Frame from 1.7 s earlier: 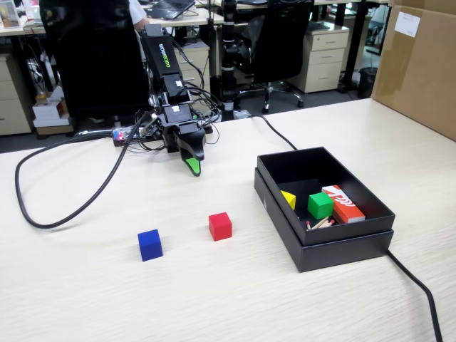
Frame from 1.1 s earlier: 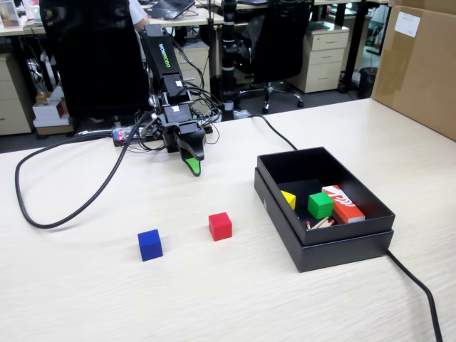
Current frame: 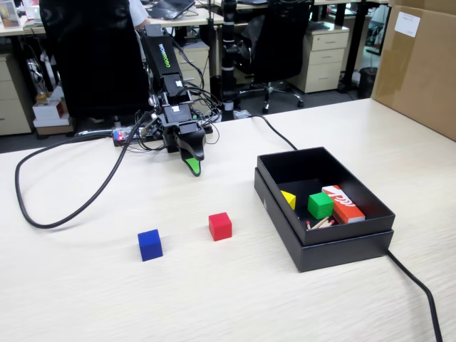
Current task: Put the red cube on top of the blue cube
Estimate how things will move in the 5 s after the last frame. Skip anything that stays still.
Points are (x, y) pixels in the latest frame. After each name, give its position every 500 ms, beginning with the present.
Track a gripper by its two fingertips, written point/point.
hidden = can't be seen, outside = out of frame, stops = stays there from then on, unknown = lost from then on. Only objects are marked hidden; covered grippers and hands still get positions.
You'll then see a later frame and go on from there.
red cube: (220, 227) (220, 227) (220, 227) (220, 227) (220, 227) (220, 227) (220, 227) (220, 227) (220, 227) (220, 227) (219, 214)
black robot gripper: (197, 175)/(200, 160) (197, 175)/(200, 160) (197, 175)/(200, 160) (200, 170)/(204, 159) (202, 164)/(208, 159) (207, 166)/(215, 167) (216, 182)/(227, 189) (220, 197)/(231, 208) (216, 212)/(224, 224) (218, 221)/(228, 234) (217, 210)/(225, 223)

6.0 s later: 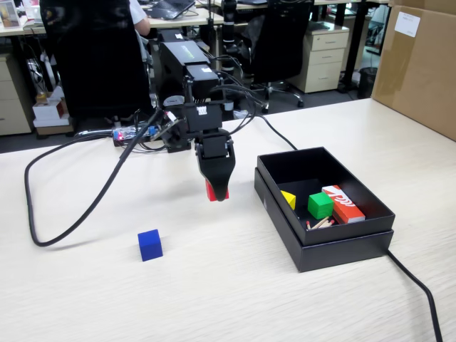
red cube: (217, 187) (193, 196) (169, 204) (145, 212) (147, 219) (149, 226) stops
black robot gripper: (214, 187)/(220, 200) (192, 196)/(195, 209) (169, 204)/(171, 217) (146, 212)/(146, 226) (147, 216)/(147, 229) (148, 219)/(149, 232) (163, 216)/(166, 225) (196, 205)/(206, 206) (216, 190)/(228, 187) (212, 181)/(220, 169) (204, 181)/(210, 166)

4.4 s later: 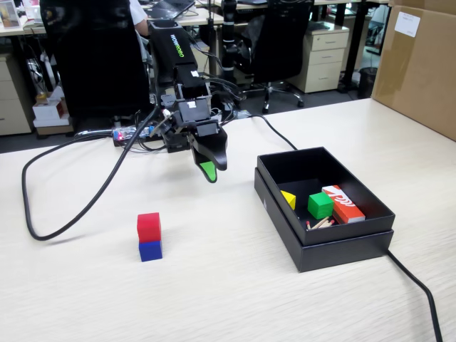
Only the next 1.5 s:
black robot gripper: (213, 182)/(222, 170) (206, 181)/(212, 166) (198, 180)/(202, 163) (191, 179)/(192, 160)

